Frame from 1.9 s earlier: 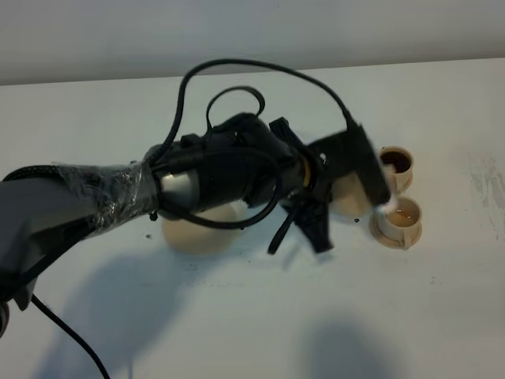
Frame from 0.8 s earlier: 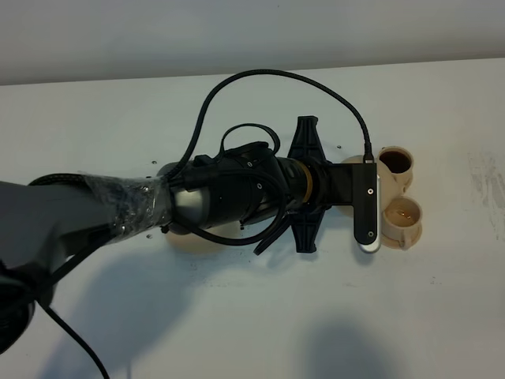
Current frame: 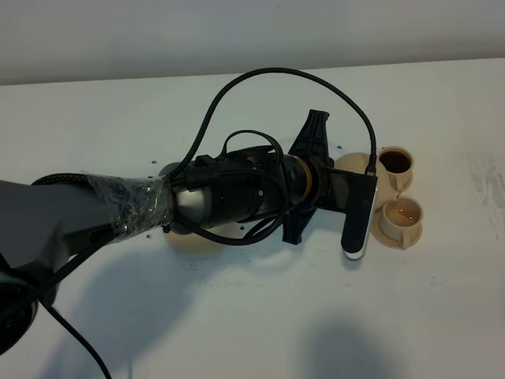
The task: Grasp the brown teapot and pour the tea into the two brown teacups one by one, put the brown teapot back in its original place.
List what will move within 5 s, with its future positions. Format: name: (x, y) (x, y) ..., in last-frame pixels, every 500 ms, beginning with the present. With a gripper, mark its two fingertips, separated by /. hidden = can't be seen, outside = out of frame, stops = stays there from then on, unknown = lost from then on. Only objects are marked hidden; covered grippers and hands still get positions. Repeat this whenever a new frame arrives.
brown teapot: (361, 185) (362, 181) (364, 179) (367, 174) (372, 168) (375, 168) (378, 168) (380, 168) stops
black robot gripper: (329, 174)/(327, 183) (332, 169)/(329, 178) (334, 166)/(330, 174) (339, 160)/(335, 168) (344, 153)/(339, 161) (348, 152)/(343, 160) (352, 152)/(347, 159) (355, 150)/(348, 157) (356, 149)/(350, 155) (358, 148)/(352, 154) (359, 146)/(353, 152)

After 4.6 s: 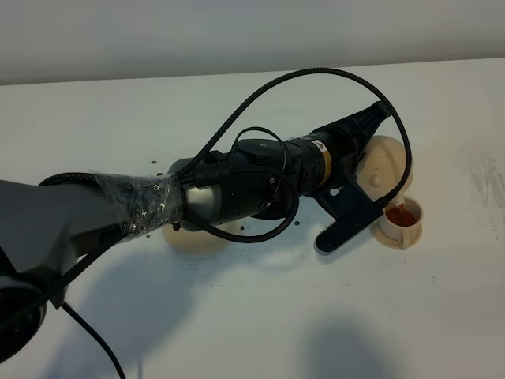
brown teapot: (382, 167) (382, 165) (382, 163) (382, 163) (383, 164) (383, 165) (383, 165) (385, 163) (389, 157) (386, 109) (351, 129)
black robot gripper: (358, 148)/(352, 154) (360, 145)/(353, 151) (361, 143)/(354, 149) (362, 143)/(355, 148) (363, 144)/(356, 149) (364, 144)/(357, 150) (364, 144)/(357, 150) (363, 144)/(356, 150) (361, 142)/(355, 150) (352, 110)/(352, 119) (319, 143)/(324, 151)

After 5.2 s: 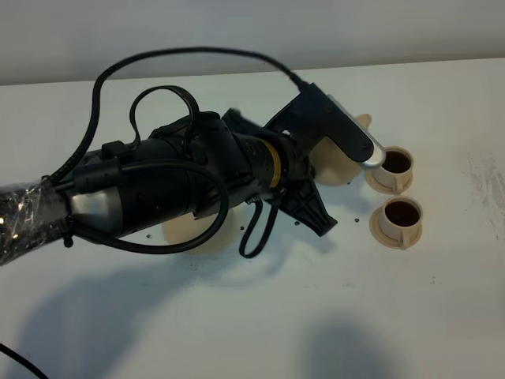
brown teapot: (335, 152) (329, 200) (307, 226) (260, 220) (212, 213) (182, 210) (183, 213) (184, 216) stops
black robot gripper: (305, 167)/(312, 174) (302, 214)/(308, 220) (281, 241)/(288, 246) (235, 237)/(242, 242) (188, 233)/(196, 237) (159, 232)/(167, 235) (159, 234)/(168, 238) (160, 237)/(169, 240) (159, 238)/(170, 242) outside outside

